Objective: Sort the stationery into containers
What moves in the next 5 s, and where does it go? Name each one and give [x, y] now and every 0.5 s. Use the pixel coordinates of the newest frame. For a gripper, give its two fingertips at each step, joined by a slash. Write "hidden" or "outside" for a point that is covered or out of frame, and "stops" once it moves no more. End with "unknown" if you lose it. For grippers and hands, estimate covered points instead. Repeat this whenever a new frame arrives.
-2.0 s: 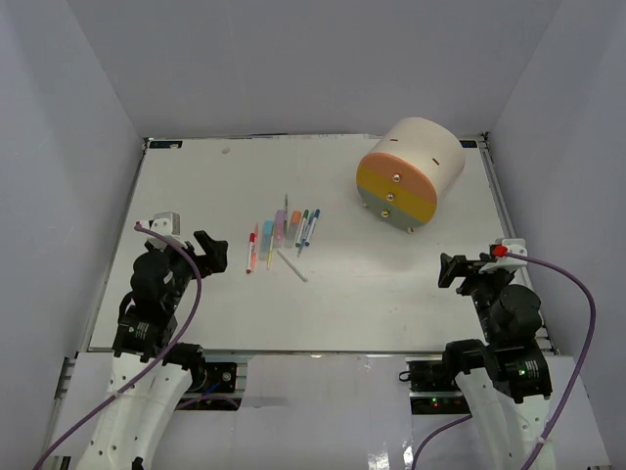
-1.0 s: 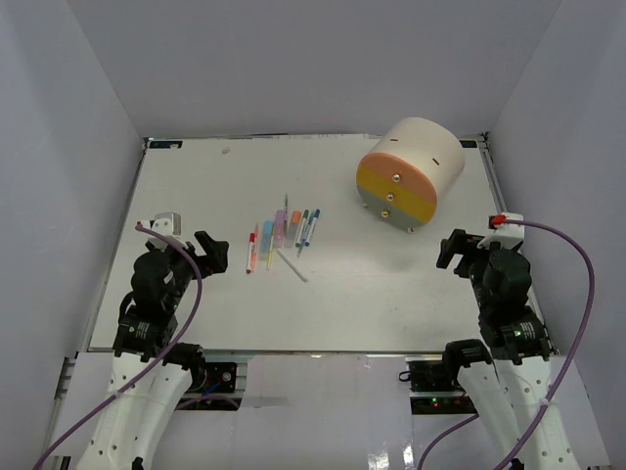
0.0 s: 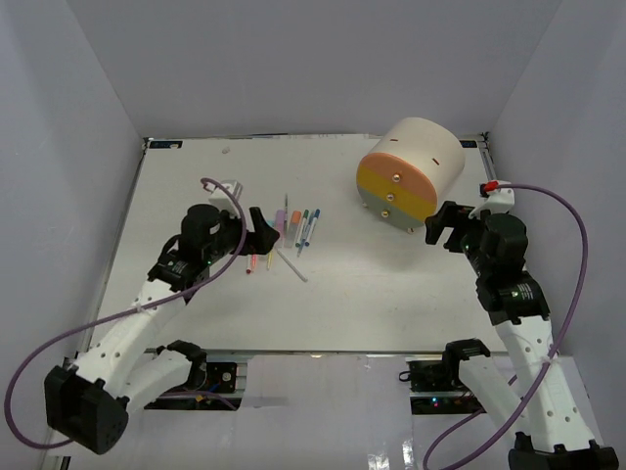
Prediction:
grey-green drawer: [388, 211] [388, 211] [388, 211] [388, 211] [388, 211] [388, 211] [388, 211] [387, 211] [379, 217] stops
yellow drawer: [394, 195] [394, 195] [394, 195] [394, 195] [394, 195] [394, 195] [394, 195] [392, 194] [385, 198] stops
robot's left gripper: [251, 232]/[278, 234] [327, 222]/[354, 232] [364, 211]/[385, 222] [373, 208]/[392, 218] [376, 203]/[392, 212] [377, 208]/[390, 215] [379, 207]/[390, 213] [381, 209]/[387, 212] [372, 216]/[378, 219] stops
robot's right gripper: [428, 218]/[462, 221] [419, 197]/[451, 199] [415, 201]/[446, 200] [413, 203]/[445, 201] [412, 207]/[443, 204] [412, 207]/[444, 204] [412, 208]/[443, 206] [412, 208]/[443, 206] [412, 208]/[443, 206] [407, 207]/[439, 204] [403, 194]/[435, 189]

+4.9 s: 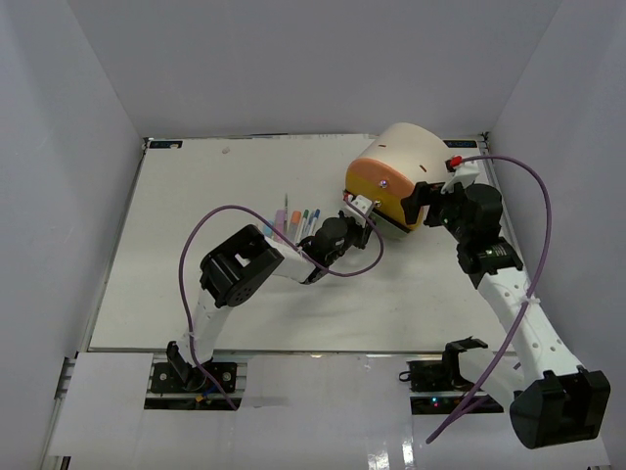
robot's left gripper: [369, 219]/[374, 222] [369, 220]/[374, 223] [364, 224]/[370, 227] [358, 230]/[364, 233] [358, 234]/[363, 237] [345, 240]/[364, 250] [321, 229]/[350, 237] [256, 230]/[282, 226] [255, 244]/[271, 242] [260, 236]/[272, 235] [262, 240]/[272, 239]
robot's right gripper: [403, 199]/[435, 195] [402, 186]/[436, 182] [403, 181]/[437, 178] [401, 181]/[435, 178] [399, 182]/[433, 179] [399, 183]/[433, 178] [412, 190]/[448, 183] [411, 232]/[444, 224] [409, 249]/[441, 241] stops

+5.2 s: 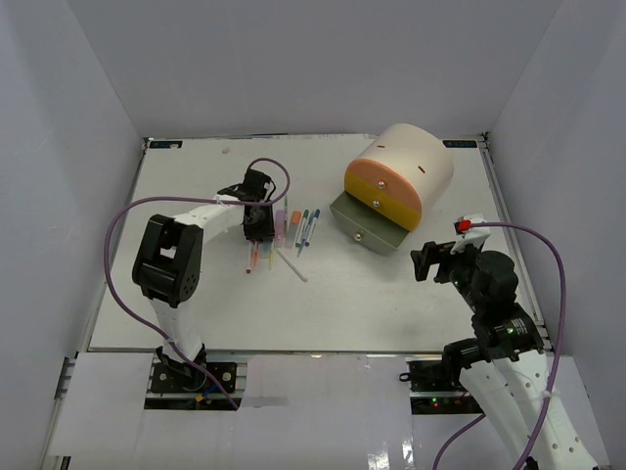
blue highlighter: [266, 240] [268, 235] [302, 225] [343, 215] [358, 212] [365, 210] [377, 218] stops
robot's left gripper: [263, 240]/[271, 239] [264, 239]/[270, 238] [288, 220]/[294, 218] [350, 222]/[355, 218] [356, 213]/[360, 208] [359, 214]/[366, 204] [346, 218]/[361, 205] [270, 214]/[291, 206] [271, 228]/[286, 225] stops

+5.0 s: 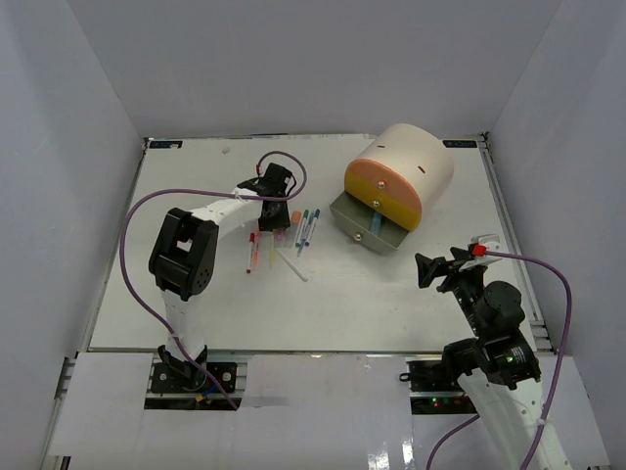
purple highlighter: [279, 229] [277, 229] [276, 229] [276, 229] [281, 221] [338, 202] [358, 209] [365, 215] [375, 219] stops
thin yellow pen: [273, 248] [267, 247] [261, 245] stops
robot's left gripper: [272, 229]/[283, 228] [271, 229]/[280, 227] [271, 228]/[279, 227] [271, 231]/[280, 230] [280, 223]/[287, 221] [339, 206]/[345, 201] [359, 212]/[364, 207] [357, 217]/[367, 206] [334, 217]/[350, 208] [281, 209]/[301, 208] [283, 224]/[297, 225]

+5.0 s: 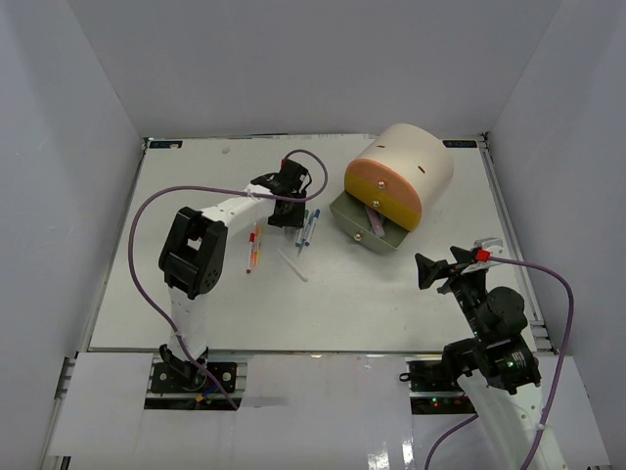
orange highlighter: [292, 229] [292, 229] [291, 228] [303, 210] [335, 205] [358, 208] [371, 220] stops
robot's left gripper: [282, 225]/[297, 227] [288, 223]/[300, 225] [287, 228]/[298, 230] [292, 225]/[299, 225] [338, 202]/[343, 198] [356, 205]/[361, 200] [356, 209]/[365, 198] [334, 215]/[354, 205] [294, 223]/[324, 223] [301, 234]/[328, 240] [319, 234]/[343, 241]
robot's right gripper: [417, 253]/[451, 246] [416, 254]/[449, 247] [416, 254]/[449, 247] [416, 254]/[449, 247] [417, 254]/[450, 247] [418, 254]/[451, 247] [418, 253]/[451, 247] [415, 240]/[449, 235] [410, 160]/[447, 156] [432, 100]/[464, 101] [421, 118]/[445, 119]

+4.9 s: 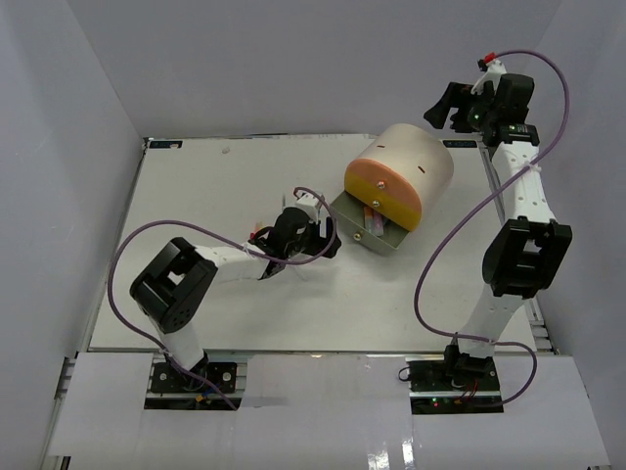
grey-green drawer: [370, 223] [370, 223] [376, 218] [378, 217] [379, 216] [380, 215] [381, 214] [381, 214] hidden hidden hidden
robot's left gripper: [315, 236]/[340, 243] [330, 226]/[353, 234] [344, 210]/[367, 217] [345, 205]/[368, 213] [351, 201]/[372, 213] [366, 188]/[386, 201] [372, 193]/[386, 202] [379, 197]/[384, 200] [364, 210]/[369, 213] [350, 214]/[366, 223] [323, 209]/[349, 218]
robot's right gripper: [426, 114]/[451, 116] [415, 125]/[437, 125] [411, 129]/[432, 129] [411, 129]/[431, 129] [413, 127]/[435, 129] [414, 127]/[436, 129] [415, 126]/[436, 129] [415, 126]/[436, 129] [416, 126]/[438, 128] [418, 126]/[440, 128] [440, 107]/[469, 107]

